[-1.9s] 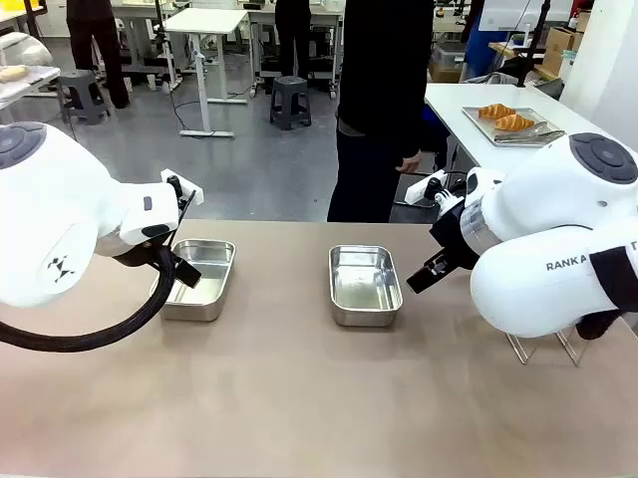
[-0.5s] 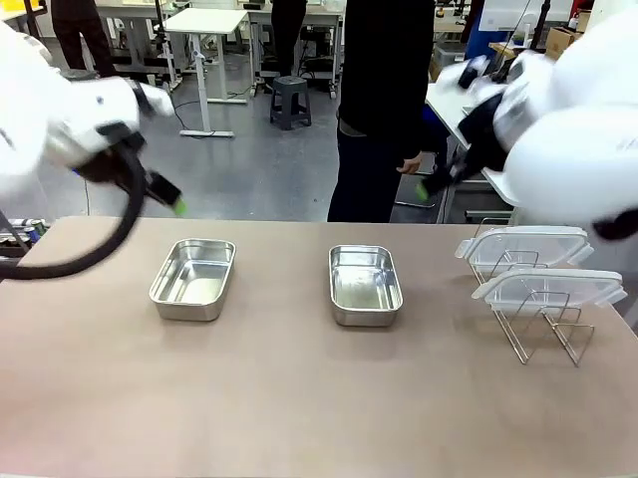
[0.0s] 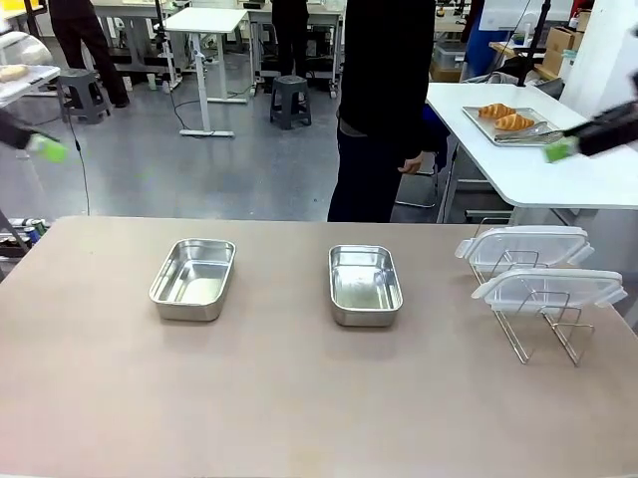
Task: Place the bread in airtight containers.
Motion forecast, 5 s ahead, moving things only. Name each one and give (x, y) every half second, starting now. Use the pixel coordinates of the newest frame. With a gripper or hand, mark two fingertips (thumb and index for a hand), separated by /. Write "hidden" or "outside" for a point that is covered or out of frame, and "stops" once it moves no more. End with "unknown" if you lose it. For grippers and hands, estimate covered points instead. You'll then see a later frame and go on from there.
golden croissant: (513, 122) (513, 122) (513, 122) (513, 122) (513, 122) (512, 120) (485, 111) (441, 97) (397, 88) (352, 94) (307, 99)
golden croissant: (496, 112) (496, 112) (496, 112) (496, 112) hidden hidden hidden hidden (427, 87) (394, 94) (360, 101)
metal baking tray: (519, 127) (519, 127) (519, 127) (519, 127) (519, 127) (518, 126) (491, 118) (446, 104) (401, 95) (355, 102) (309, 109)
metal tongs: (530, 134) (530, 134) (530, 134) (530, 134) (530, 134) (530, 133) (492, 121) (430, 104) (369, 91) (314, 95) (259, 100)
hand on the left: (421, 161)/(410, 172) (422, 161)/(411, 172) (423, 161)/(412, 172) (434, 150)/(423, 161) (497, 130)/(490, 141) (531, 132)/(527, 144) (485, 124)/(483, 137) (410, 103)/(412, 115) (341, 86)/(345, 99) (293, 88)/(290, 101) (245, 90)/(234, 103)
hand on the right: outside outside outside outside outside outside outside outside (436, 77)/(444, 87) (409, 85)/(418, 96) (383, 93)/(391, 105)
robot's left gripper: (75, 161)/(66, 150) outside outside/(0, 178) stops
robot's right gripper: (555, 139)/(535, 153) outside outside outside stops

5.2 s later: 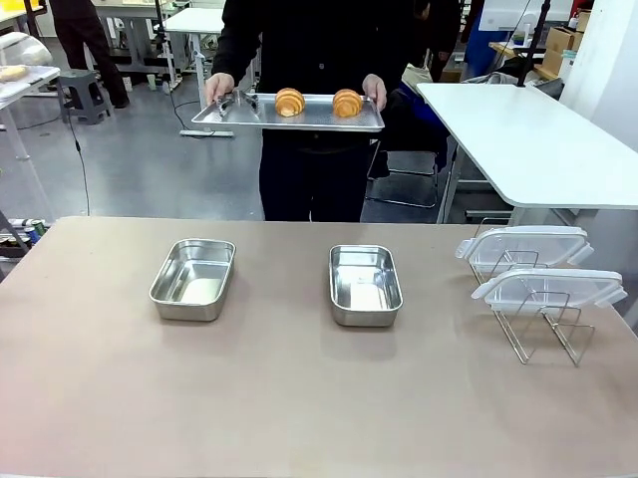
golden croissant: (289, 102) (276, 114) (279, 123) (295, 120) (301, 117) (299, 115) stops
golden croissant: (347, 104) (337, 115) (343, 125) (357, 122) (362, 120) (359, 116) (360, 116) (358, 116) stops
metal baking tray: (290, 112) (277, 124) (280, 134) (296, 131) (303, 127) (303, 124) (303, 124) (302, 124) stops
metal tongs: (237, 102) (221, 114) (221, 124) (238, 117) (247, 114) stops
hand on the left: (226, 91)/(212, 104) (204, 100)/(190, 115) (200, 107)/(187, 125) (219, 102)/(206, 119) (226, 100)/(214, 116) (221, 101)/(210, 116) outside outside outside (226, 105)/(214, 119) (223, 106)/(212, 119)
hand on the right: (372, 96)/(381, 109) (361, 105)/(372, 120) (367, 114)/(379, 130) (383, 113)/(392, 128) (389, 114)/(395, 127) (385, 112)/(392, 123) (386, 112)/(392, 125) (385, 112)/(391, 124) (383, 112)/(390, 123) stops
robot's left gripper: outside outside outside outside (38, 177)/(37, 164) (131, 169)/(100, 157) (138, 198)/(100, 187) (141, 196)/(103, 185) (169, 228)/(126, 223) (177, 242)/(132, 239) (181, 269)/(138, 266)
robot's right gripper: outside outside outside outside (606, 164)/(597, 180) (509, 165)/(475, 165) (496, 188)/(457, 186) (485, 195)/(446, 194) (422, 214)/(381, 207) (412, 230)/(370, 223) (413, 266)/(371, 261)

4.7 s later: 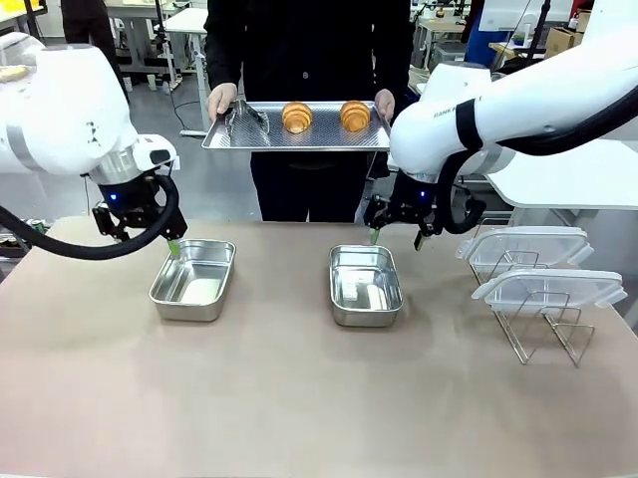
stainless steel container: (193, 280) (193, 280) (193, 280) (188, 279) (186, 275) (187, 262) (196, 221) (198, 212) stops
stainless steel container: (365, 286) (365, 286) (365, 286) (365, 286) (370, 281) (378, 265) (389, 225) stops
golden croissant: (296, 117) (294, 116) (293, 117) (292, 117) (291, 117) (289, 116) (288, 115) (293, 115) (296, 119) (293, 127) (283, 113)
metal tongs: (245, 116) (243, 116) (242, 116) (241, 116) (240, 115) (238, 113) (237, 113) (242, 113) (247, 116) (283, 102) (275, 95)
hand on the left: (225, 106)/(213, 119) (222, 107)/(211, 118) (222, 107)/(211, 118) (222, 107)/(211, 118) (221, 107)/(208, 117) (220, 106)/(206, 115) (219, 106)/(205, 114) (240, 105)/(218, 111) (254, 109)/(227, 119) (281, 90)/(262, 102) (274, 84)/(256, 97)
hand on the right: (382, 111)/(388, 122) (379, 112)/(385, 122) (378, 112)/(384, 123) (376, 112)/(383, 123) (376, 112)/(382, 123) (376, 111)/(382, 123) (376, 111)/(382, 122) (380, 113)/(386, 123) (383, 115)/(389, 125) (380, 123)/(386, 132) (383, 122)/(389, 131)
robot's left gripper: (178, 253)/(133, 250) (182, 274)/(140, 271) (181, 274)/(141, 269) (172, 277)/(153, 274) (164, 278)/(162, 277) (169, 266)/(167, 265) (178, 221)/(176, 222) (177, 212)/(175, 212) stops
robot's right gripper: (412, 246)/(371, 240) (411, 272)/(370, 269) (411, 281)/(372, 280) (401, 287)/(381, 287) (392, 287)/(390, 287) (399, 270)/(397, 270) (412, 222)/(410, 222) (417, 223)/(415, 223) stops

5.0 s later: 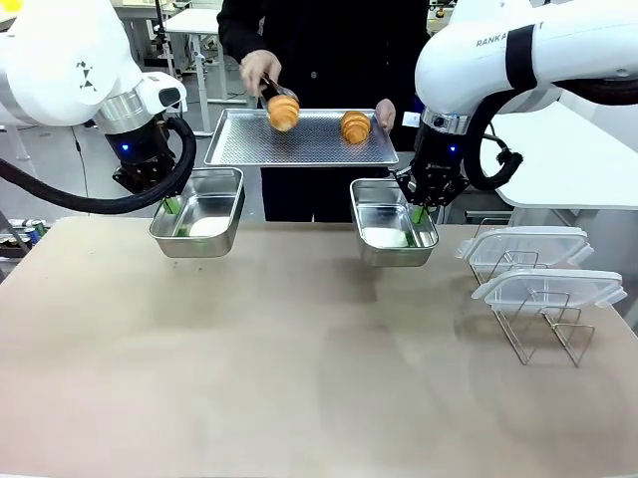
stainless steel container: (197, 213) (197, 213) (197, 213) (197, 213) (189, 227) (179, 261) (177, 282) (176, 291) stops
golden croissant: (283, 113) (227, 181) (216, 206) (212, 210) (203, 224) (193, 258) (190, 280) (191, 289) stops
golden croissant: (355, 126) (357, 124) (359, 125) (361, 127) (341, 124) (337, 126) (339, 121) (344, 123) (341, 124) (337, 124) (333, 123)
metal baking tray: (301, 137) (307, 135) (311, 138) (310, 138) (288, 133) (285, 136) (288, 135) (292, 138) (298, 139) (303, 137) (309, 136)
metal tongs: (275, 95) (229, 143) (226, 136) (245, 128) (233, 126) (231, 126) (233, 126) (295, 103) (311, 99) (311, 103) (312, 107)
hand on the left: (274, 84)/(256, 97) (240, 122)/(210, 134) (241, 115)/(210, 129) (256, 118)/(231, 129) (240, 116)/(214, 125) (234, 118)/(209, 128) (237, 116)/(214, 126) (291, 91)/(277, 110) (303, 87)/(292, 107) (302, 89)/(291, 107) (301, 92)/(290, 108)
hand on the right: (383, 122)/(389, 131) (383, 117)/(389, 126) (385, 118)/(391, 128) (387, 121)/(393, 131) (369, 119)/(375, 129) (362, 120)/(368, 129) (366, 113)/(372, 123) (372, 116)/(378, 126) (376, 117)/(382, 126) (380, 116)/(386, 125) (384, 115)/(390, 123)
robot's left gripper: (178, 213)/(176, 213) (178, 213)/(176, 213) (178, 213)/(176, 213) (178, 213)/(176, 213) (174, 219)/(171, 219) (158, 265)/(156, 265) (158, 282)/(156, 282) (163, 292)/(148, 292) (168, 282)/(144, 281) (166, 204)/(130, 201) (63, 174)/(65, 167)

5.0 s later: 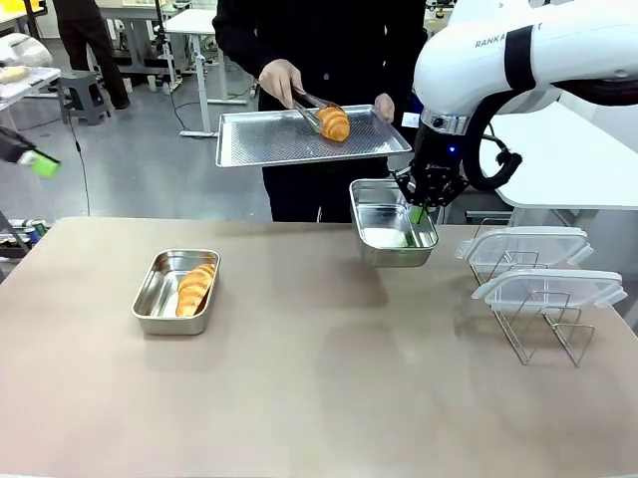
stainless steel container: (393, 223) (393, 223) (393, 223) (393, 224) (395, 256) (392, 277) (388, 286) stops
golden croissant: (333, 123) (359, 168) (383, 210) (382, 225) (385, 259) (381, 280) (378, 288) stops
metal baking tray: (309, 136) (317, 136) (323, 136) (319, 136) (293, 134) (278, 134) (305, 127) hidden hidden hidden (506, 117)
metal tongs: (312, 107) (334, 138) (355, 168) (309, 125) (239, 127) (216, 130) (248, 125) hidden hidden hidden (526, 123)
hand on the left: (301, 92)/(290, 108) (322, 112)/(310, 131) (342, 134)/(329, 155) (298, 105)/(276, 120) (240, 115)/(217, 128) (219, 119)/(195, 132) (243, 116)/(225, 131) (315, 104)/(304, 118) (398, 90)/(392, 103) (478, 90)/(476, 101) (527, 127)/(522, 138)
hand on the right: (384, 115)/(390, 123) (387, 112)/(393, 120) (390, 111)/(397, 119) (389, 112)/(395, 121) (368, 113)/(374, 122) (353, 115)/(359, 124) (364, 100)/(373, 108) outside outside outside (469, 74)/(475, 83)
robot's left gripper: (63, 174)/(65, 167) (27, 192)/(39, 182) stops
robot's right gripper: (416, 224)/(414, 224) (416, 224)/(414, 224) (416, 224)/(414, 224) (416, 224)/(414, 224) (422, 253)/(420, 252) (418, 280)/(416, 280) (413, 288)/(411, 288) (419, 283)/(402, 282) (430, 220)/(391, 221) (454, 155)/(420, 169) (503, 162)/(495, 186)

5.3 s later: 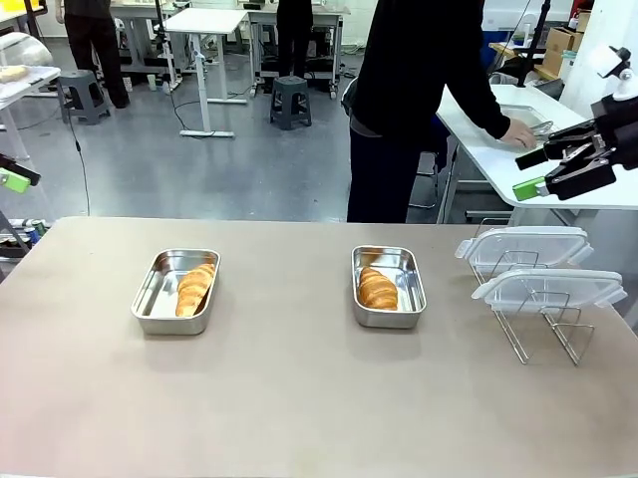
translucent plastic lid: (549, 290) (549, 290) (549, 290) (549, 290) (549, 290) (549, 290) (549, 290) (549, 290) (549, 288) (553, 275) (563, 248)
hand on the left: (534, 136)/(529, 147) (533, 141)/(527, 150) (492, 147)/(485, 157) (451, 153)/(443, 164) (420, 159)/(411, 171) (430, 168)/(421, 180) (440, 177)/(431, 188) (417, 171)/(410, 182) (364, 149)/(359, 160) (316, 137)/(312, 150) (263, 142)/(261, 153)
hand on the right: outside outside outside outside outside outside outside outside (419, 136)/(420, 146) (403, 141)/(402, 150) (370, 147)/(369, 155)
robot's right gripper: (516, 168)/(514, 194) (517, 171)/(514, 197) (519, 172)/(516, 198) (524, 187)/(525, 216) (584, 231)/(607, 265) (596, 247)/(617, 287) (580, 250)/(595, 295) (577, 270)/(582, 289) (575, 279)/(576, 281) (577, 277)/(579, 284) (593, 251)/(596, 258)

